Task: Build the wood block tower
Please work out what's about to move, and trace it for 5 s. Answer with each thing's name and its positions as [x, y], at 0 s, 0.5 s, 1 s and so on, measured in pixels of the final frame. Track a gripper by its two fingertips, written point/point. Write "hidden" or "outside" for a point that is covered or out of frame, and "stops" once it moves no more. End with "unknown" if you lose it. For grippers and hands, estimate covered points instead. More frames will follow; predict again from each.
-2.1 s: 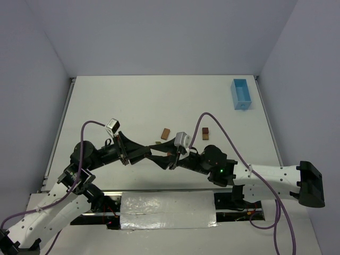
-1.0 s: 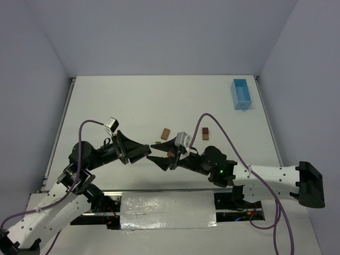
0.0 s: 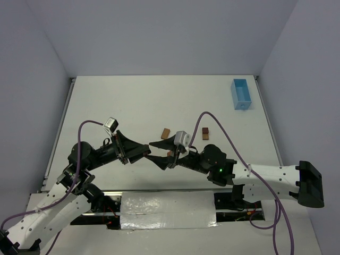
small dark red-brown block: [146, 153] [145, 152] [148, 146] [178, 133] hidden hidden [206, 139] stops
robot's left gripper: [150, 151]/[149, 147] [150, 151]/[149, 147] [148, 151]/[148, 142] [113, 132]/[127, 124] [100, 136]/[120, 133] [102, 136]/[122, 135] [105, 136]/[125, 136] stops
robot's right gripper: [145, 154]/[149, 143] [145, 153]/[147, 146] [146, 149]/[149, 142] [188, 132]/[194, 131] [203, 138]/[208, 137] stops

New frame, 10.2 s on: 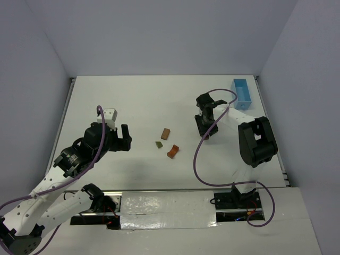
robot's left gripper: [112, 136]/[131, 138] [112, 136]/[131, 138] [112, 136]/[131, 138] [112, 137]/[131, 138] [113, 137]/[132, 139] [113, 137]/[132, 139] [111, 136]/[130, 137] [112, 136]/[131, 137] [103, 135]/[123, 135] [107, 137]/[127, 138] [108, 137]/[128, 138]
robot's right gripper: [203, 137]/[210, 135] [201, 135]/[210, 133] [201, 134]/[209, 133] [202, 134]/[208, 133] [202, 134]/[209, 132] [200, 134]/[209, 132] [197, 120]/[214, 118] [174, 130]/[190, 131] [162, 121]/[179, 124] [161, 131]/[172, 132] [163, 132]/[171, 133]

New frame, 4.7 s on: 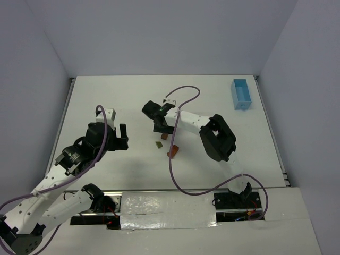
light brown rectangular block: [166, 134] [166, 134] [180, 130] [195, 127] [206, 128] [206, 130] stops
robot's right gripper: [162, 131]/[172, 132] [164, 133]/[170, 134] [166, 134]/[172, 134] [198, 123]/[203, 122] [202, 126]/[207, 125] [203, 130]/[208, 129] stops

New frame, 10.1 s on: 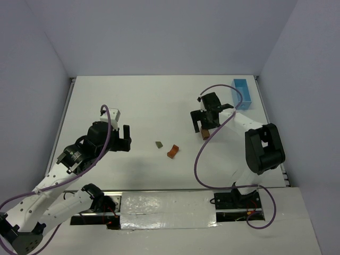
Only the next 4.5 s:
orange arch block: [173, 151] [173, 151] [173, 151] hidden hidden [176, 148] [183, 139] stops
robot's left gripper: [111, 137]/[130, 139] [111, 137]/[131, 139] [140, 145]/[157, 152] [163, 149]/[176, 156] [166, 152]/[174, 156] [171, 150]/[176, 153] [178, 144]/[180, 147] stops
robot's right gripper: [197, 131]/[212, 127] [175, 123]/[192, 118] [193, 128]/[209, 131] [206, 132]/[222, 137] [203, 135]/[220, 138] [199, 136]/[214, 138] [190, 138]/[192, 134] [187, 145]/[184, 138] [184, 144]/[183, 139] [182, 139]/[181, 136]

